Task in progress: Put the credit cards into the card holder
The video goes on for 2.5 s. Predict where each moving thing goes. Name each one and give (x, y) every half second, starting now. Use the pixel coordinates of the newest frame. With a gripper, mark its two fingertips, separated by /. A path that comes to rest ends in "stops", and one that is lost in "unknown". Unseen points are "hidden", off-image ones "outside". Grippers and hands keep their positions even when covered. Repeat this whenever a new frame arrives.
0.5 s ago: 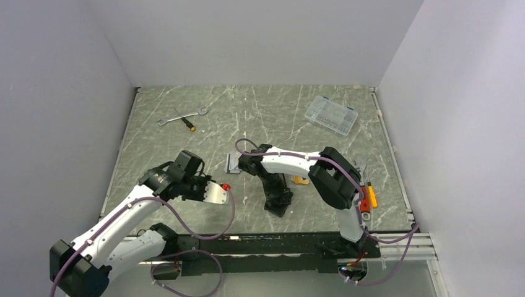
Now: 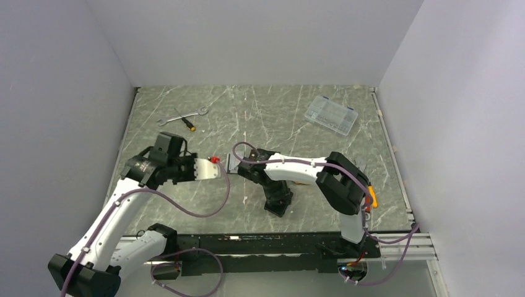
black card holder: (278, 202) (270, 199) (262, 197) (258, 195) stops
robot's left gripper: (192, 170)/(192, 170) (161, 142)/(179, 161) (169, 151)/(188, 162) (178, 155)/(196, 162) (175, 143)/(195, 151) (173, 143)/(194, 150)
robot's right gripper: (279, 204)/(287, 201) (242, 184)/(265, 178) (307, 156)/(331, 159) (350, 156)/(372, 167) (352, 150)/(373, 162) (340, 146)/(363, 153)

